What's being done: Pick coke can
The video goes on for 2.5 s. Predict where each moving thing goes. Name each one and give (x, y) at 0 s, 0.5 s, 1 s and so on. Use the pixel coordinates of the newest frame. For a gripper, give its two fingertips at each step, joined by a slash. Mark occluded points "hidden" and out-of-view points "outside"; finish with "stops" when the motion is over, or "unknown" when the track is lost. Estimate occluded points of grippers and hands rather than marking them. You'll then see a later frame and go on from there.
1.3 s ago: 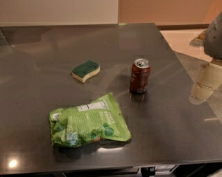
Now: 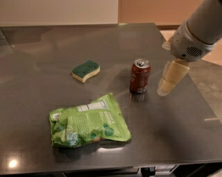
red coke can: (140, 76) (140, 76) (140, 76) (141, 75) (143, 71) (145, 68)
robot gripper: (161, 93)/(164, 46) (150, 90)/(154, 48) (143, 87)/(147, 52) (141, 83)/(144, 55) (143, 78)/(145, 54) (145, 73)/(145, 53)

